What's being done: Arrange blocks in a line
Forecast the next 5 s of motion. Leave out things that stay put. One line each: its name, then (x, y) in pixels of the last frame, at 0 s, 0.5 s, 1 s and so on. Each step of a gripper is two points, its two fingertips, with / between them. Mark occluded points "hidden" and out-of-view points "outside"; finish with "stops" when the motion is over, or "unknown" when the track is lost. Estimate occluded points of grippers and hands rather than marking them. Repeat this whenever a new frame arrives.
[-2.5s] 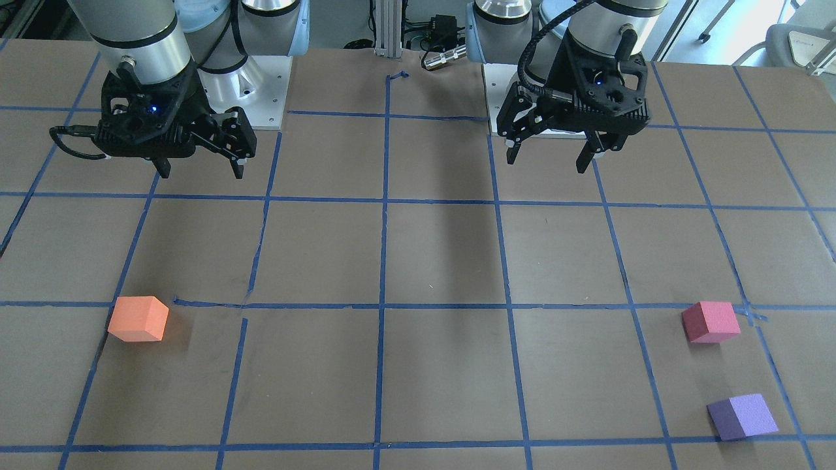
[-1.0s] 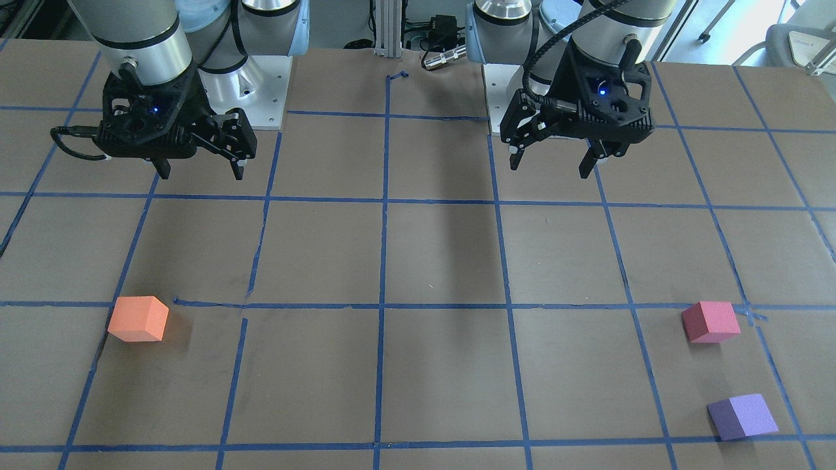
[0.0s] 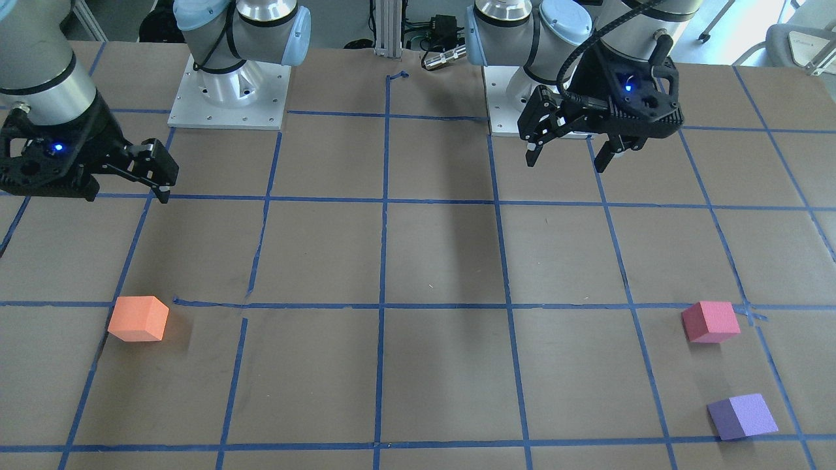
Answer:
orange block: (138, 319) (138, 319) (138, 319) (138, 319) (150, 324) (162, 330) (189, 336) (265, 354) (356, 387) (387, 395) (403, 397)
robot's left gripper: (593, 169)/(531, 163) (592, 165)/(530, 159) (592, 164)/(530, 159) (592, 163)/(530, 159) (593, 162)/(530, 157) (593, 161)/(531, 156) (595, 162)/(532, 157) (599, 161)/(536, 156) (605, 160)/(541, 155) stops
robot's right gripper: (165, 198)/(96, 196) (116, 239)/(51, 240) (136, 288)/(79, 290) (155, 310)/(104, 310) (161, 314)/(113, 314) (149, 319)/(116, 319) (216, 326)/(177, 326) (305, 346)/(267, 348) (376, 377)/(341, 377) (413, 393)/(379, 390) (419, 392)/(386, 389)

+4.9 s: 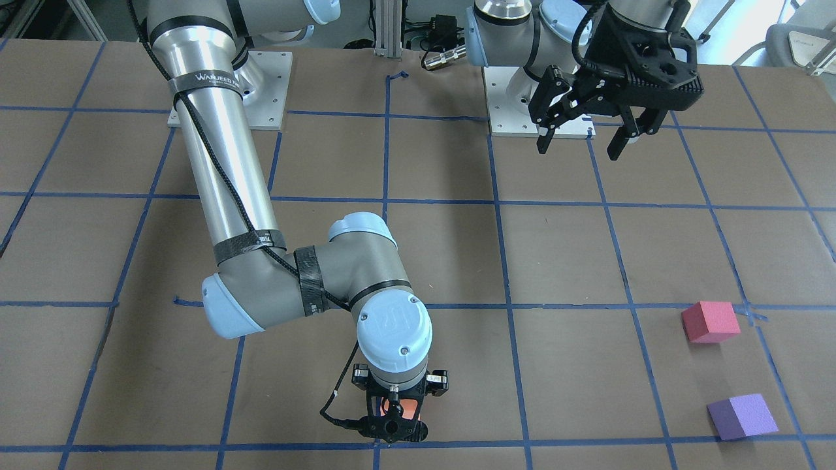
orange block: (402, 397) (405, 396) (405, 396) (405, 396) (405, 396) (405, 396) (405, 396) (405, 396) (441, 393) (538, 386) (642, 365)
robot's left gripper: (606, 158)/(542, 152) (604, 160)/(540, 154) (619, 164)/(554, 159) (607, 214)/(541, 206) (529, 290)/(466, 283) (462, 352)/(403, 350) (435, 389)/(381, 388) (434, 401)/(384, 400) (431, 402)/(400, 401) (533, 402)/(502, 404) (655, 361)/(626, 368)
robot's right gripper: (418, 393)/(386, 390) (423, 390)/(384, 387) (428, 381)/(373, 376) (361, 340)/(293, 341) (238, 274)/(160, 286) (218, 231)/(145, 239) (221, 210)/(150, 216) (225, 199)/(156, 204) (231, 178)/(164, 184) (232, 170)/(166, 175) (230, 170)/(164, 175)

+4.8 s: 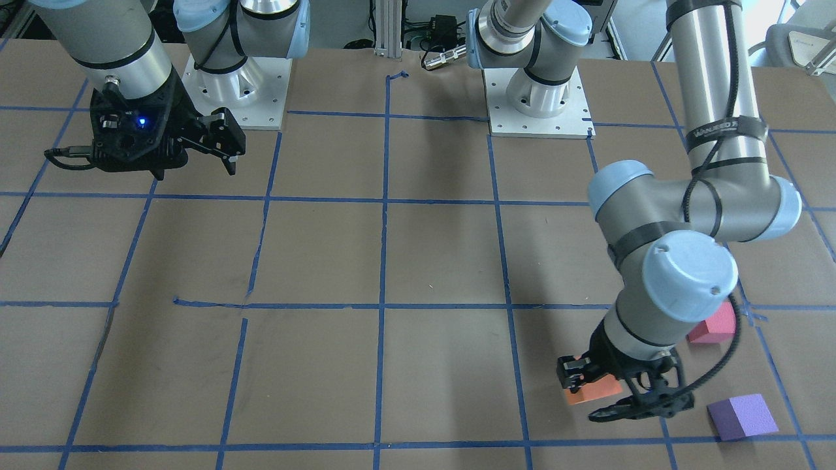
orange block: (592, 383) (702, 344) (722, 354) (733, 369) (729, 368) (726, 366) stops
robot's left gripper: (603, 381)/(572, 386) (713, 345)/(685, 350) (751, 351)/(725, 356) (744, 372)/(719, 377) (739, 373)/(714, 376) (737, 372)/(711, 373) (748, 367)/(708, 368) (753, 355)/(705, 356) (720, 298)/(663, 302) (653, 216)/(587, 222) (607, 163)/(536, 167)

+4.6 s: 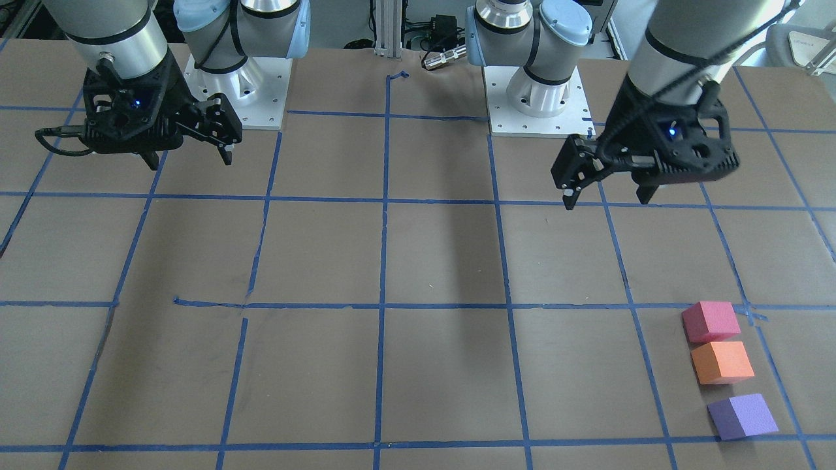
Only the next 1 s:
robot's left gripper: (632, 196)/(565, 201) (608, 156)/(538, 161) (622, 135)/(553, 142)

